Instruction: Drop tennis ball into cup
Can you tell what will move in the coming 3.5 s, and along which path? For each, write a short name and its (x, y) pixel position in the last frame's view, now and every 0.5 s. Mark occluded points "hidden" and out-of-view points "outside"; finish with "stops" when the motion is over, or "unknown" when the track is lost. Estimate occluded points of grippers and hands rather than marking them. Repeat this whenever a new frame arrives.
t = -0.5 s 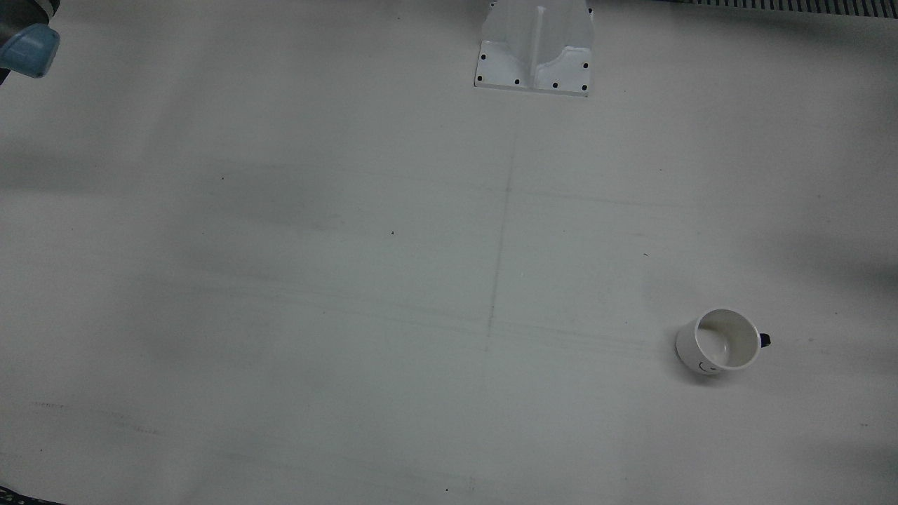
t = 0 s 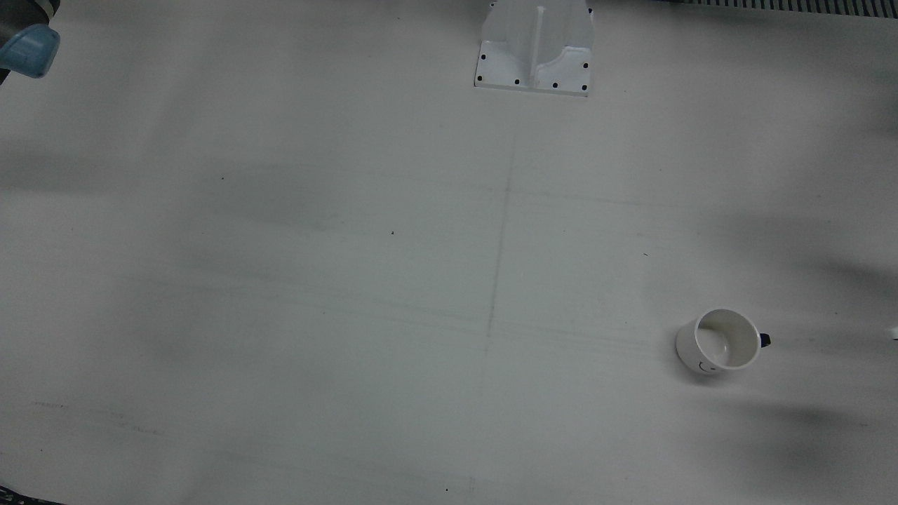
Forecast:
yellow tennis ball: hidden hidden hidden (778, 297) (779, 295) (761, 310) (740, 327) (719, 345)

